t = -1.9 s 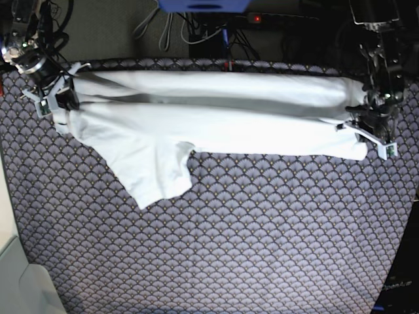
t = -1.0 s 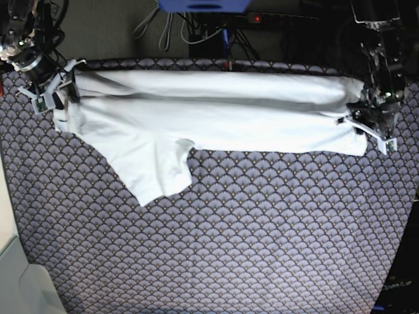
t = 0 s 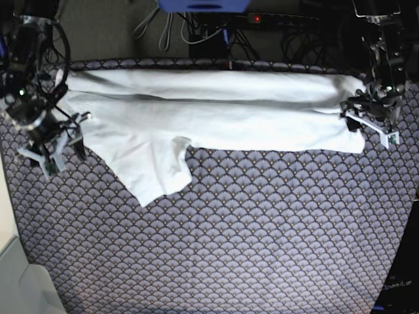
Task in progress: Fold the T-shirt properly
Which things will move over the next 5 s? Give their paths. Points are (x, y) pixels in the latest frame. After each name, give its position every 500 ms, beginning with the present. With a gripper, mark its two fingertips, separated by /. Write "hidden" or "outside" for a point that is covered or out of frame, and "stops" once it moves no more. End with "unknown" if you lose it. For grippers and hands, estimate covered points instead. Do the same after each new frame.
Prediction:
white T-shirt: (199, 119) (199, 119) (199, 119) (199, 119) (198, 118) (202, 113) (204, 110) (205, 108) stops
robot's right gripper: (86, 154)/(67, 165) (131, 178)/(115, 189) (144, 192)/(128, 199) (146, 191)/(145, 192) (130, 184)/(129, 185) (107, 150)/(105, 151) (98, 122)/(96, 123) (97, 112)/(96, 113) (104, 98)/(102, 98) (90, 103)/(89, 104) (91, 100)/(88, 100)

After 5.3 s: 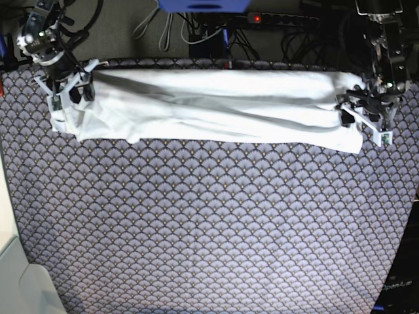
white T-shirt: (206, 107) (206, 107) (206, 107) (205, 107) (205, 107) (204, 107) (196, 107) (185, 107) (168, 107) (160, 107) (161, 108)
robot's left gripper: (367, 119)/(341, 122) (367, 118)/(341, 121) (367, 118)/(341, 121) (367, 118)/(341, 121) (363, 118)/(337, 121) (346, 118)/(342, 119) (339, 132)/(334, 132) (271, 127)/(266, 126) (224, 131)/(219, 130) (196, 127)/(191, 126) (197, 133)/(191, 134)
robot's right gripper: (93, 98)/(82, 100) (79, 99)/(63, 100) (79, 115)/(61, 117) (101, 103)/(85, 105) stops

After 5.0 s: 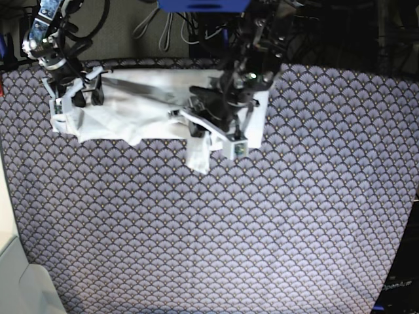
robot's left gripper: (197, 133)/(191, 134) (188, 132)/(183, 132) (180, 118)/(161, 118) (191, 132)/(161, 132) (256, 133)/(255, 133) (273, 123)/(272, 123) (272, 116)/(261, 120) stops
robot's right gripper: (102, 102)/(86, 104) (102, 102)/(86, 104) (107, 103)/(91, 105) (106, 103)/(90, 105) (87, 108)/(71, 110) (72, 115)/(50, 116) (72, 110)/(51, 111) (73, 110)/(52, 109) (80, 106)/(61, 105) (88, 107)/(69, 106) (87, 107)/(71, 106)

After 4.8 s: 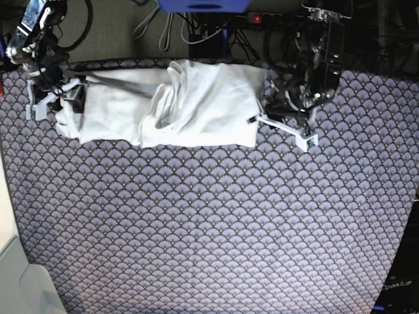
white T-shirt: (162, 105) (164, 105) (166, 105) (173, 105) (187, 106) (209, 109) (219, 108) (222, 109) (224, 111) stops
robot's left gripper: (272, 116)/(262, 120) (272, 116)/(261, 120) (272, 116)/(261, 120) (272, 116)/(261, 120) (272, 115)/(261, 119) (272, 115)/(261, 120) (273, 118)/(262, 122) (296, 120)/(285, 125) (323, 110)/(314, 117) (331, 107)/(322, 113) (331, 107)/(322, 114)
robot's right gripper: (89, 107)/(69, 106) (85, 105)/(80, 105) (84, 111)/(79, 111) (100, 112)/(95, 113) (136, 110)/(131, 112) (196, 119)/(191, 123) (231, 107)/(227, 111) (232, 112)/(228, 116) (246, 111)/(242, 115) (246, 122)/(242, 125) (253, 120)/(249, 125)

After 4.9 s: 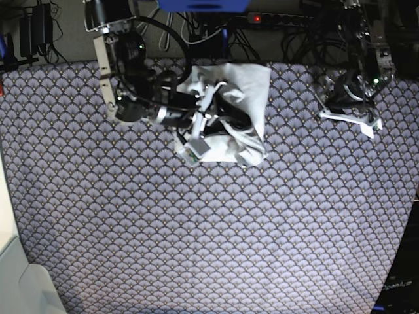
robot's left gripper: (331, 107)/(322, 114) (331, 107)/(322, 114) (331, 107)/(322, 113) (331, 105)/(322, 112) (331, 105)/(322, 112) (333, 114)/(324, 121) (331, 135)/(326, 144) (309, 148)/(305, 155) (231, 140)/(226, 146) (261, 126)/(255, 132) (255, 125)/(250, 131)
robot's right gripper: (248, 123)/(243, 128) (257, 118)/(253, 124) (253, 118)/(239, 133) (236, 115)/(222, 129) (239, 116)/(224, 134) (228, 115)/(214, 130) (215, 114)/(207, 122) (210, 113)/(204, 119) (205, 115)/(205, 115) (205, 115)/(205, 115) (204, 112)/(203, 112)

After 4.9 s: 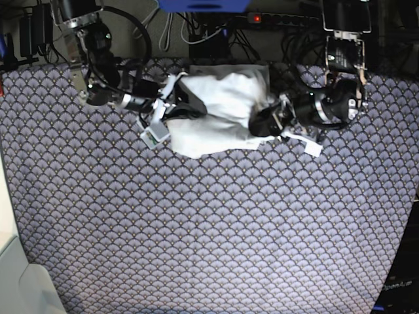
robot's left gripper: (257, 124)/(251, 130) (254, 124)/(249, 131) (254, 124)/(248, 131) (254, 125)/(249, 132) (254, 130)/(248, 137) (263, 149)/(259, 156) (264, 128)/(254, 142) (258, 113)/(244, 126) (273, 118)/(258, 129) (258, 111)/(238, 117) (256, 108)/(248, 111)
robot's right gripper: (204, 112)/(203, 113) (195, 102)/(195, 102) (210, 138)/(209, 139) (197, 145)/(197, 146) (184, 145)/(183, 145) (182, 135)/(181, 135) stops

